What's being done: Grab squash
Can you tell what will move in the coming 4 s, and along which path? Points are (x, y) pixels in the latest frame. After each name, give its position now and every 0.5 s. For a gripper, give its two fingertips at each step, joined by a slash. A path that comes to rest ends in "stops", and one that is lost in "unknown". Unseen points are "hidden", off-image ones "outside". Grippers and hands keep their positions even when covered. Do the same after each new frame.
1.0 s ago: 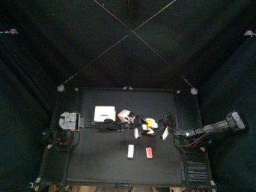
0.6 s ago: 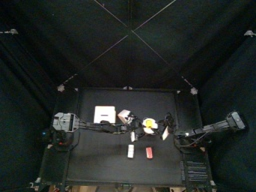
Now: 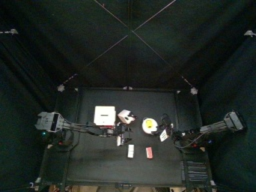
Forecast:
robot's left gripper: (133, 131)/(133, 140) (123, 124)/(123, 134) (114, 121)/(114, 130) (112, 120)/(113, 129) (112, 119)/(113, 128) stops
robot's right gripper: (151, 132)/(156, 127) (149, 129)/(154, 126) (146, 125)/(153, 124) (145, 125)/(153, 124) (145, 124)/(152, 124) (144, 124)/(152, 124) stops

